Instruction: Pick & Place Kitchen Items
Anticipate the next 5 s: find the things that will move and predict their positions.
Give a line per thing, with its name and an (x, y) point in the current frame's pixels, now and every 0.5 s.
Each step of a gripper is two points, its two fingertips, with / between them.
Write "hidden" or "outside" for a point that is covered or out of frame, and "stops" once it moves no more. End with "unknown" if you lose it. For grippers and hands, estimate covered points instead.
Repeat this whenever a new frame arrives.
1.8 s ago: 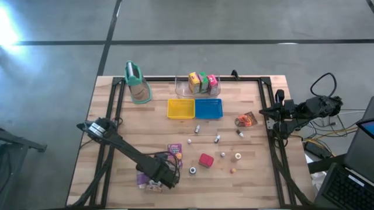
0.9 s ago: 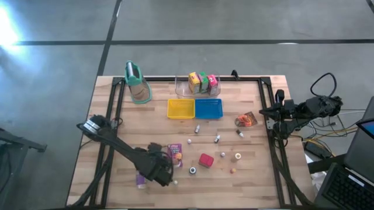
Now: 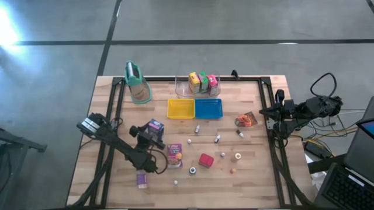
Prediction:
blue carton box: (154, 130) (154, 131) (154, 131) (154, 132) (153, 136) (153, 139) stops
robot's left gripper: (153, 122)/(164, 130) (152, 123)/(163, 130) (152, 124)/(163, 131) (152, 124)/(164, 132) (153, 128)/(165, 136) (152, 127)/(165, 136) (153, 127)/(165, 136) (154, 126)/(167, 136) (162, 127)/(178, 136) (179, 130)/(194, 139) (176, 134)/(191, 140)

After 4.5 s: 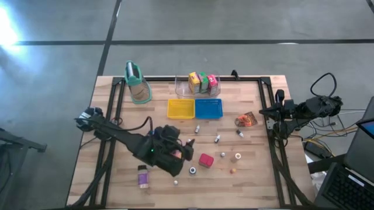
robot's left gripper: (179, 130)/(194, 139) (176, 134)/(191, 140) (164, 150)/(180, 148) (169, 150)/(185, 148) (167, 159)/(183, 157) stops

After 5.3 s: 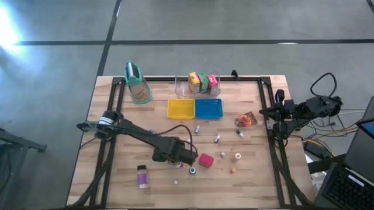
purple cereal box: (175, 156) (174, 156) (174, 155) (175, 152) (179, 145) (184, 140) (188, 146) (187, 154) (172, 169) (167, 165) (170, 160)
robot's left gripper: (168, 158)/(184, 158) (168, 158)/(183, 159) (168, 158)/(182, 158) (169, 153)/(182, 153) (173, 140)/(185, 143) (180, 140)/(192, 146) (186, 143)/(197, 153) (183, 146)/(194, 157) (168, 160)/(178, 173) (163, 158)/(171, 170) (167, 152)/(176, 163)

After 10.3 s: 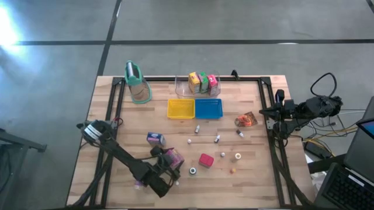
purple cereal box: (174, 159) (174, 158) (175, 157) (177, 156) (177, 156) (178, 155) (178, 155) stops
robot's left gripper: (174, 149)/(184, 161) (175, 148)/(185, 160) (177, 147)/(186, 160) (177, 147)/(187, 159) (178, 147)/(187, 159) (180, 147)/(189, 160) stops

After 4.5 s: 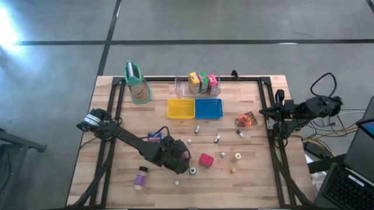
robot's left gripper: (182, 146)/(190, 157) (182, 146)/(190, 157) (182, 146)/(190, 159) (181, 143)/(189, 156) (181, 142)/(189, 155) (182, 142)/(190, 155) (182, 140)/(191, 153) (182, 137)/(191, 149) (182, 135)/(191, 148) (182, 137)/(190, 150) (183, 138)/(191, 151)

